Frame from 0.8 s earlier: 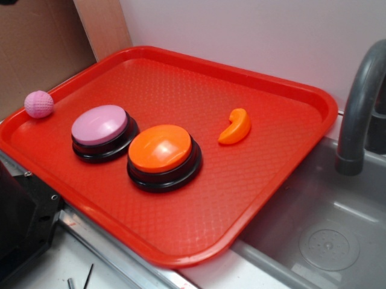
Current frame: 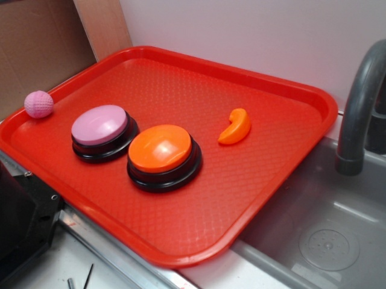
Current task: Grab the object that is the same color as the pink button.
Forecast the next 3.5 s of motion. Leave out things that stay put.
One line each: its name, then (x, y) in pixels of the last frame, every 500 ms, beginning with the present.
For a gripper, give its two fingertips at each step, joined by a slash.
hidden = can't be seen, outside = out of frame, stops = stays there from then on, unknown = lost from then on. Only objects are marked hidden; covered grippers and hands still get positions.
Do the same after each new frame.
pink dimpled ball: (39, 104) (39, 104) (39, 104) (39, 104) (39, 105) (38, 107) (38, 106) (50, 82)
robot's right gripper: outside outside/(30, 18) outside/(35, 49) (7, 94)/(48, 74) (23, 104)/(61, 88) (25, 111)/(61, 96) (30, 109)/(52, 99) (41, 85)/(64, 77)

